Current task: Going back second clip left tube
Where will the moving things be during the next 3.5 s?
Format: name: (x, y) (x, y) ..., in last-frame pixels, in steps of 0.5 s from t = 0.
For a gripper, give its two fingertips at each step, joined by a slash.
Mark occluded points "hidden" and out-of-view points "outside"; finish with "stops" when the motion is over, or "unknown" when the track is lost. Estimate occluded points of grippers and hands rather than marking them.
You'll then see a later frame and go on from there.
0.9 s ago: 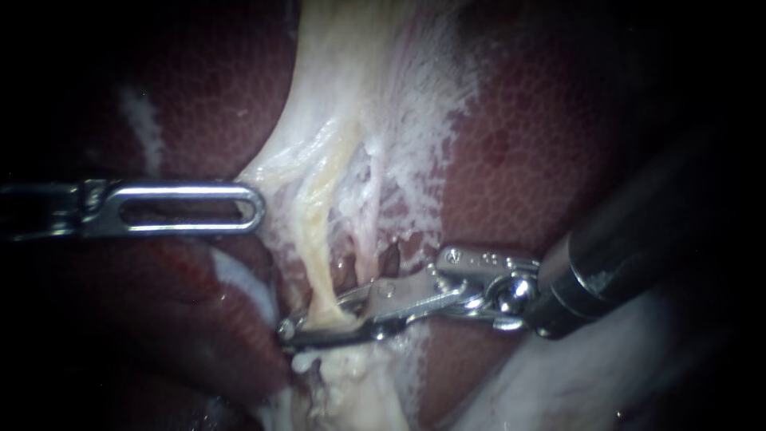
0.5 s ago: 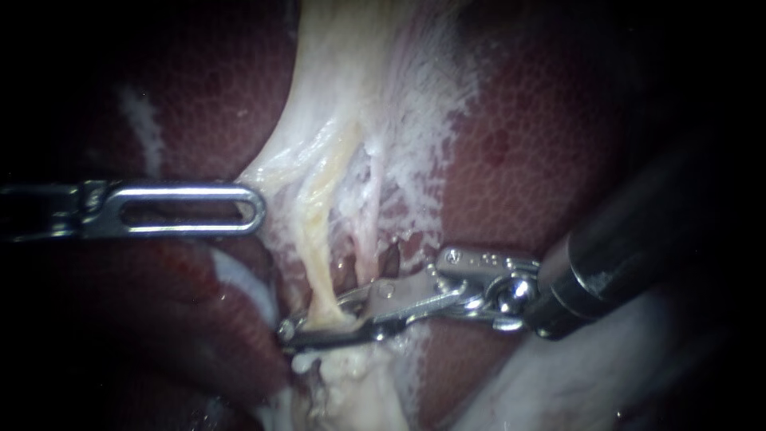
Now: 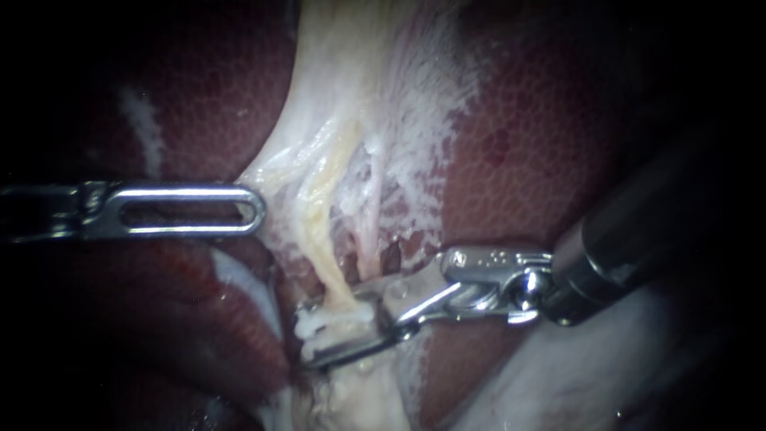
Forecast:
pale gallbladder tissue with yellowish duct: (329, 141) (328, 142) (328, 142) (328, 143) (331, 144) (339, 146) (347, 148) (352, 150)
left gripper: (264, 208)/(260, 214) (265, 211)/(260, 217) (266, 212)/(261, 218) (266, 213)/(261, 219) (277, 217)/(272, 223) (303, 227)/(297, 232) (328, 236)/(322, 242) (343, 242)/(337, 248)
right gripper: (299, 306)/(304, 364) (323, 286)/(327, 356) (366, 256)/(375, 335) (429, 216)/(445, 300) (458, 195)/(473, 284) stops

